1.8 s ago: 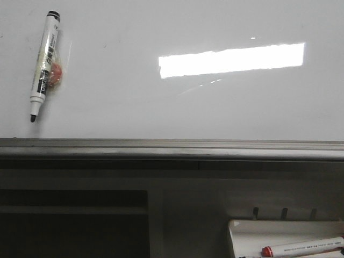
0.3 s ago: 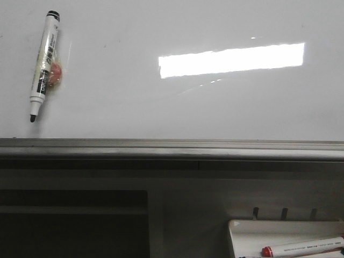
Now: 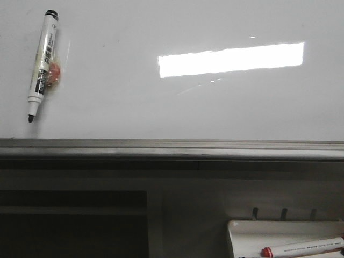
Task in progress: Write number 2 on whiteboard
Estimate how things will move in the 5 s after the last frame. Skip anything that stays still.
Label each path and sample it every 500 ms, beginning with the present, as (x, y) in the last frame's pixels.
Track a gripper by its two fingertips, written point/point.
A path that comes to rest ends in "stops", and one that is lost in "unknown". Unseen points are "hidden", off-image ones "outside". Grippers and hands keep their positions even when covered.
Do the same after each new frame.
black whiteboard marker with taped red magnet: (45, 65) (45, 65) (45, 65) (45, 65) (45, 65) (45, 65) (45, 65) (54, 65) (67, 64) (88, 78) (101, 103)
left gripper: outside outside outside outside (27, 70)/(3, 56) (49, 90)/(17, 64) (62, 99)/(29, 69) (62, 101)/(35, 82) (59, 105)/(40, 87) (60, 124)/(48, 96) (69, 145)/(58, 115)
right gripper: outside outside outside outside outside outside outside outside outside (258, 89)/(279, 57) (134, 120)/(158, 61)

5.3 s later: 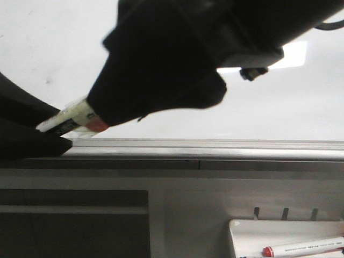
black whiteboard marker with taped red magnet: (101, 103) (103, 92) (120, 50) (132, 18) (129, 22) (141, 19) (149, 48) (121, 74) (131, 75) (141, 76) (145, 78)
right gripper: (98, 113)/(109, 48) (107, 92)/(112, 42) (125, 47)/(132, 23) (137, 13)/(146, 10) (133, 14)/(142, 13) (145, 13)/(154, 11) (152, 41)/(162, 38) (121, 70)/(133, 65) (133, 71)/(144, 65) (144, 71)/(154, 64) (149, 72)/(158, 64)

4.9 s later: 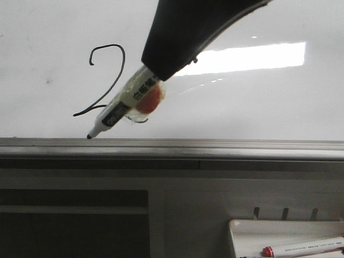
black whiteboard marker with taped red magnet: (149, 77) (129, 80) (110, 84) (80, 67) (55, 53) (36, 50) (18, 47) (15, 49) stops
left gripper: outside outside (87, 143)/(69, 111) (77, 123)/(56, 99) (61, 104)/(42, 77) (46, 95)/(34, 55) (30, 87)/(26, 32) (30, 82)/(22, 29) outside outside outside
right gripper: (153, 71)/(162, 63) (132, 75)/(142, 67) (112, 78)/(122, 70) (97, 72)/(143, 50) (100, 57)/(167, 30) (113, 42)/(174, 20) (125, 26)/(181, 10) (127, 23)/(183, 8) outside outside outside

